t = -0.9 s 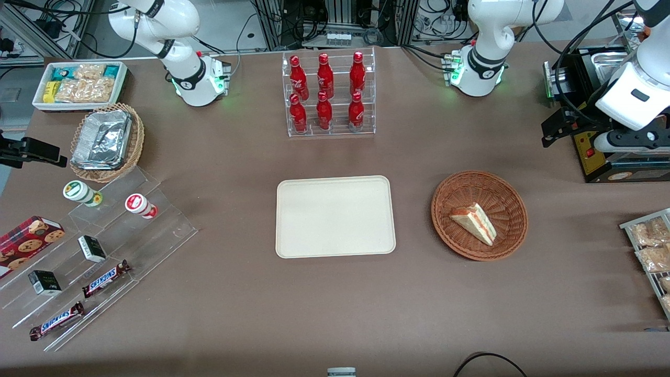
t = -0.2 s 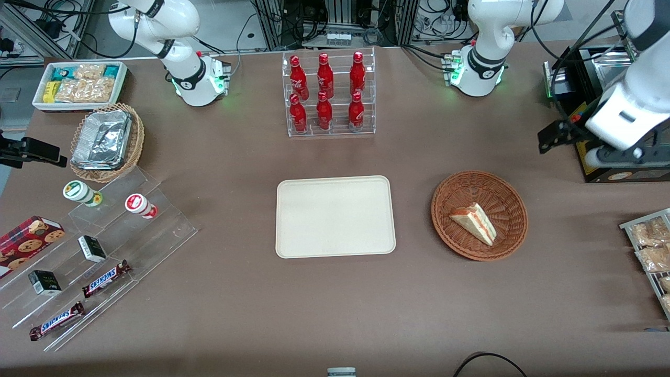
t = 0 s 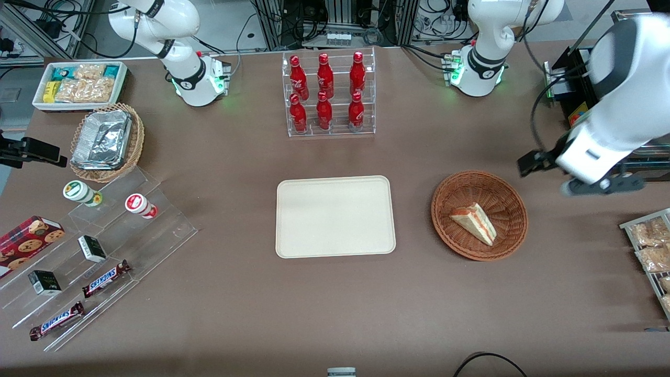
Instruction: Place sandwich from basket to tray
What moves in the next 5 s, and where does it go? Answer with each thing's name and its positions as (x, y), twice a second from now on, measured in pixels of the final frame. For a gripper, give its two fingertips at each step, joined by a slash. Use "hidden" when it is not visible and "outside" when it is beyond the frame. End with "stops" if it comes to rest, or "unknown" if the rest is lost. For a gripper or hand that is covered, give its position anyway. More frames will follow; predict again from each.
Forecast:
wedge sandwich: (474, 223) (474, 223) (474, 223) (474, 223) (474, 223) (475, 223) (456, 216) (405, 210) (342, 210) (336, 212) (336, 213)
gripper: (523, 174)/(562, 170) (491, 204)/(522, 191) (473, 216)/(493, 194) (467, 216)/(486, 195) (464, 223)/(481, 203) (467, 222)/(478, 210) (485, 204)/(490, 200) (398, 191)/(403, 189) (337, 192)/(342, 192) (334, 198)/(338, 198) (333, 202)/(339, 202)

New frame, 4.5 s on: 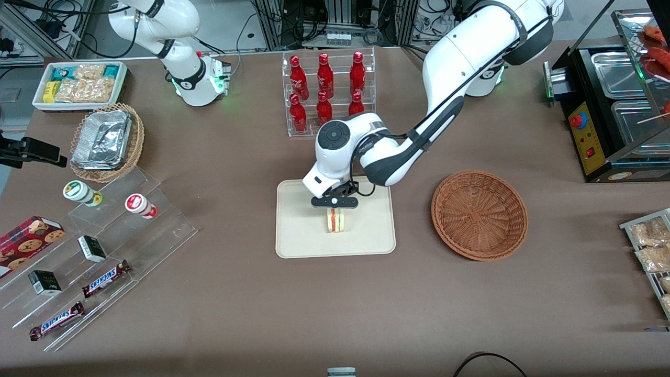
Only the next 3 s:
gripper: (334, 198)/(338, 198) (333, 202)/(339, 202) (323, 204)/(349, 204) (357, 208)/(390, 201) (434, 199)/(472, 190) (520, 176)/(563, 173) (563, 157)/(607, 157)

